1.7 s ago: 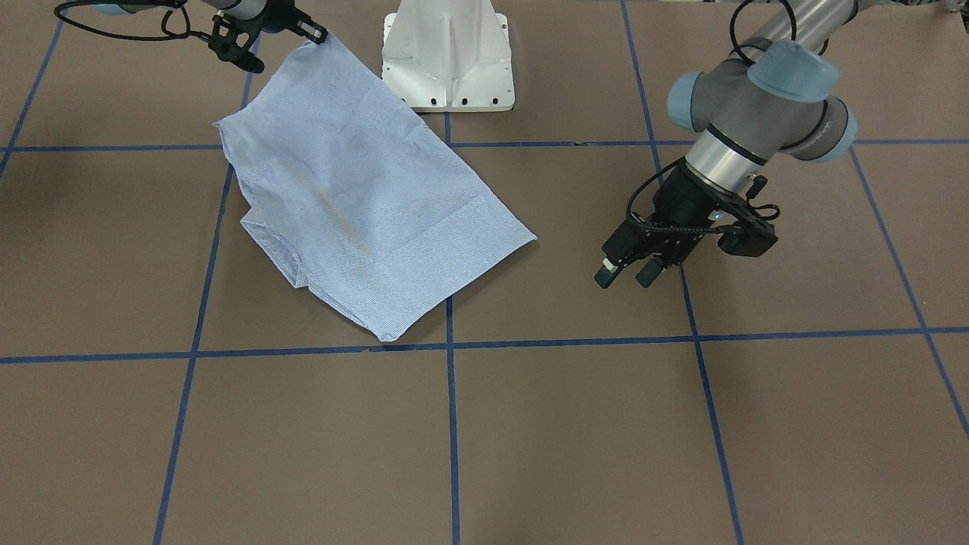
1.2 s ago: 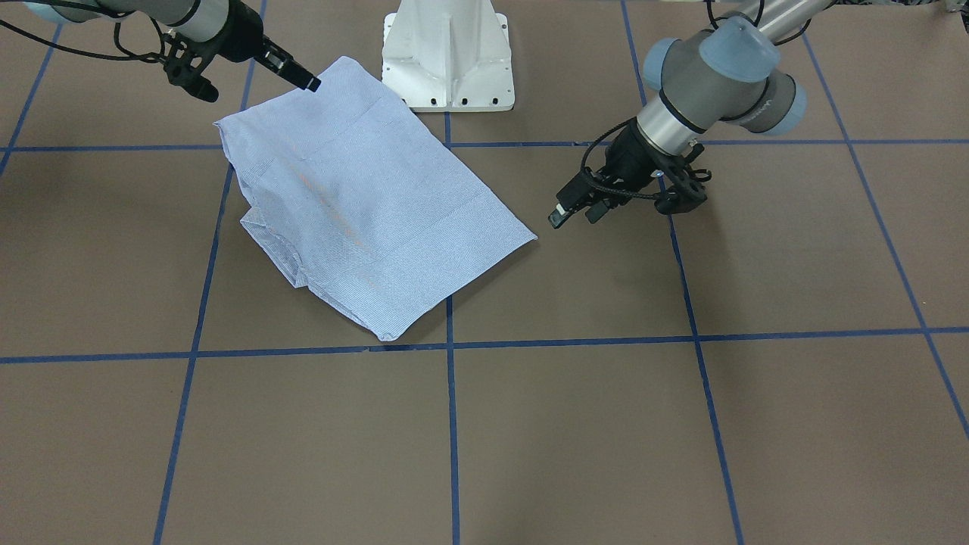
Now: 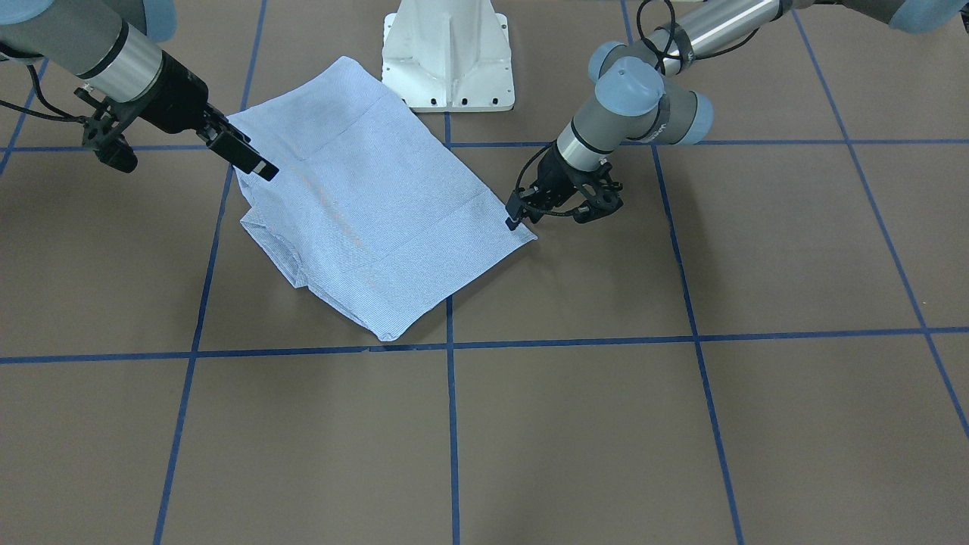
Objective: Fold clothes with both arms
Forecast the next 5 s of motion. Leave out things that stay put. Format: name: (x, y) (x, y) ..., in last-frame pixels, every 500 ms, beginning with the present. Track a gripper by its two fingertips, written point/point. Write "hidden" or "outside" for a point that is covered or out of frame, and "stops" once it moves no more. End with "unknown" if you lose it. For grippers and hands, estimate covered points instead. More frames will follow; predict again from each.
light blue striped shirt: (362, 200) (367, 203) (385, 220) (417, 258) (450, 301) stops
robot's left gripper: (530, 222)/(508, 228) (526, 233)/(524, 233) (545, 262)/(545, 262) (569, 353)/(569, 353) (581, 426)/(579, 426) (610, 398)/(572, 409) (631, 381)/(593, 392) (637, 380)/(600, 392) stops
robot's right gripper: (274, 175)/(249, 147) (272, 176)/(246, 148) (270, 176)/(244, 148) (269, 176)/(244, 148) (289, 178)/(262, 152) (348, 190)/(319, 170) (394, 179)/(367, 159) (398, 178)/(376, 156) (397, 178)/(375, 155) stops

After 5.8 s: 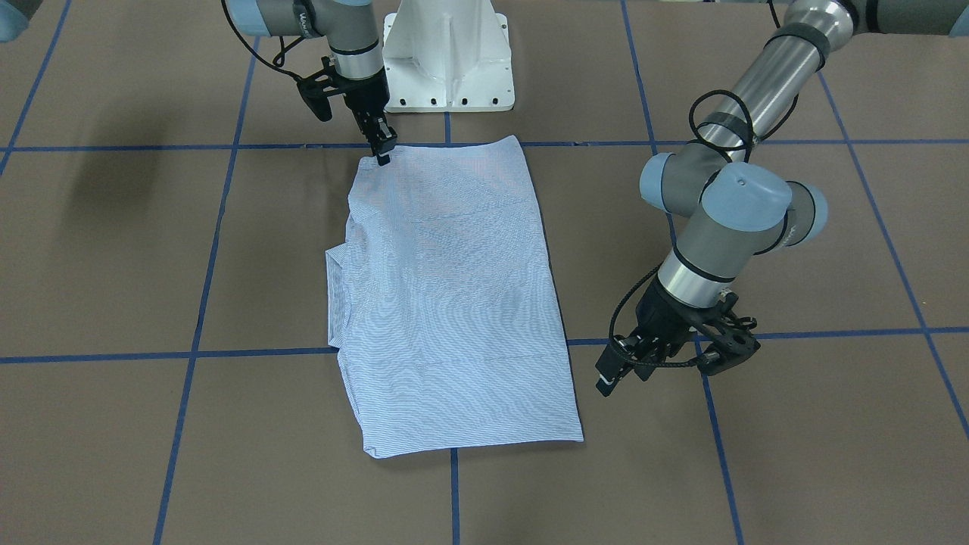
light blue striped shirt: (451, 303) (451, 301) (451, 300) (451, 298) (451, 298) (451, 298) (451, 298) (451, 297) (450, 294) (446, 289) (443, 284)
robot's left gripper: (638, 379)/(602, 392) (641, 365)/(607, 378) (611, 264)/(586, 273) (555, 185)/(533, 195) (533, 157)/(514, 167) (526, 148)/(511, 157) (518, 145)/(511, 150) (515, 145)/(512, 147) (510, 123)/(510, 123) (509, 83)/(509, 83) (523, 147)/(523, 147)
robot's right gripper: (386, 165)/(380, 158) (386, 156)/(385, 156) (388, 151)/(387, 150) (389, 147)/(389, 147) (389, 147)/(389, 146) (389, 147)/(388, 146) (389, 146)/(389, 146) (389, 146)/(389, 146) (387, 130)/(386, 130) (365, 98)/(365, 98) (360, 156)/(359, 155)

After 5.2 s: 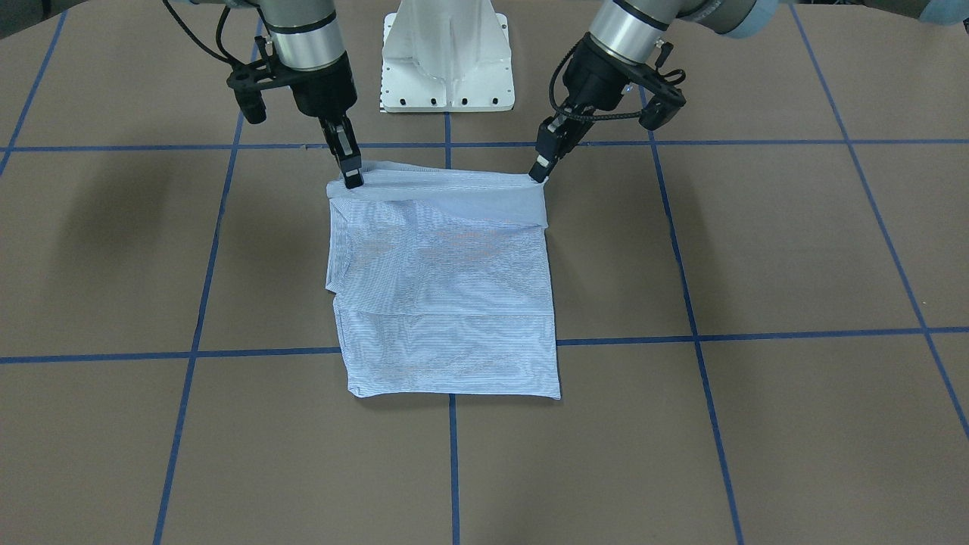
light blue striped shirt: (442, 282) (445, 298) (448, 315) (448, 333) (448, 352) (439, 363) stops
robot's left gripper: (534, 178)/(534, 178) (540, 249)/(540, 249) (539, 318)/(539, 318) (534, 363)/(534, 363) (538, 391)/(538, 392) (572, 419)/(554, 432) (601, 418)/(564, 443) (683, 397)/(636, 404) (850, 368)/(793, 356) outside outside
robot's right gripper: (356, 184)/(356, 184) (364, 241)/(364, 240) (378, 303)/(378, 302) (387, 352)/(386, 351) (377, 377)/(376, 376) (357, 405)/(350, 393) (333, 436)/(300, 390) (235, 429)/(188, 394) (64, 400)/(5, 387) outside outside

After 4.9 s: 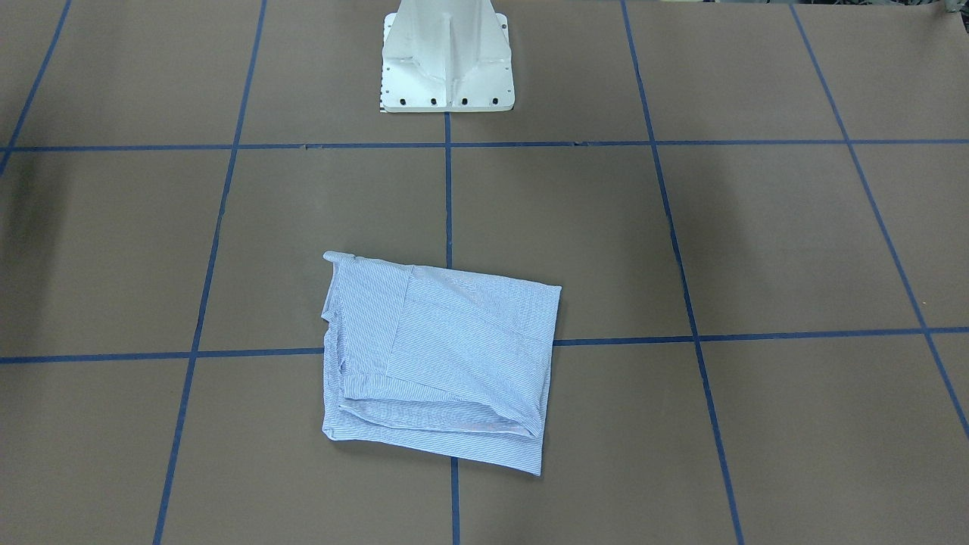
robot's left gripper: outside outside outside outside outside outside outside stops

